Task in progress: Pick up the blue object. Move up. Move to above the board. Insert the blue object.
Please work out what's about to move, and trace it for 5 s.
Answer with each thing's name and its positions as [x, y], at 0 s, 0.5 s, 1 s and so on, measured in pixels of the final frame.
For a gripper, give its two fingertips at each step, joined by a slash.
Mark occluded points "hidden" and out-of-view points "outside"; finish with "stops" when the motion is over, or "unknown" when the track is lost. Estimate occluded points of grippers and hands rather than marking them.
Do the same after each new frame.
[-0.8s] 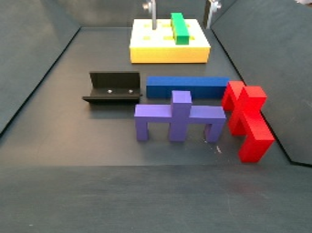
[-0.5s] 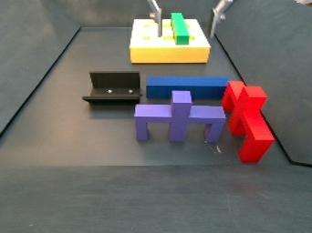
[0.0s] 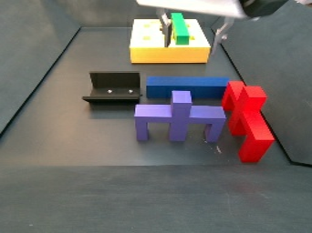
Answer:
blue rectangular bar: [187, 88] [187, 88] [187, 88] [187, 88] [187, 88] [186, 86] [185, 85] [185, 85] [188, 80] [190, 71] hidden
gripper: [168, 44]/[209, 52] [170, 61]/[202, 75] [173, 71]/[195, 88] [177, 73]/[187, 91] [181, 76]/[189, 95] [186, 79]/[189, 88] [183, 78]/[186, 87] [185, 80]/[188, 88] [185, 80]/[188, 88] [187, 57]/[191, 65] outside

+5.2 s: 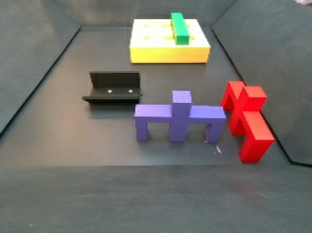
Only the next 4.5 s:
blue rectangular bar: hidden hidden hidden hidden hidden hidden hidden [159, 3] [157, 18] [157, 28]
gripper: outside outside outside outside outside outside outside outside [149, 15]/[161, 15] [150, 24]/[162, 24]

